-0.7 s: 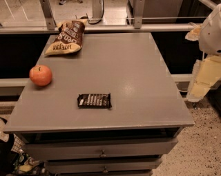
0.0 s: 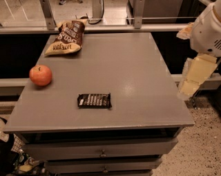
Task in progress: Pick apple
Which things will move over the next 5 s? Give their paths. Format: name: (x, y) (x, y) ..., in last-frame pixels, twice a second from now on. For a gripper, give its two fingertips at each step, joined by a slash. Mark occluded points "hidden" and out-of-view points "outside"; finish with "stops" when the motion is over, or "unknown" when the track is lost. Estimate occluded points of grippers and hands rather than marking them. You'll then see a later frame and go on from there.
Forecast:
robot gripper with yellow fingers: (182, 97)/(178, 35) (150, 101)/(151, 43) (113, 101)/(119, 46) (90, 98)/(103, 47) (77, 93)/(92, 47) (68, 86)/(86, 47) (57, 85)/(76, 49) (45, 85)/(66, 51) (39, 87)/(61, 53) (35, 89)/(56, 55) (33, 89)/(50, 60)

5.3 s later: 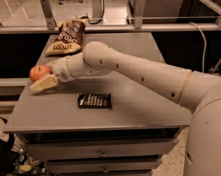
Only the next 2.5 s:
red apple: (41, 75) (40, 75) (39, 74) (38, 72) (38, 65) (38, 60)
robot gripper with yellow fingers: (32, 89)/(46, 65) (32, 85)/(42, 67) (31, 84)/(40, 68) (31, 82)/(39, 66) (31, 76)/(39, 59) (31, 71)/(39, 54)

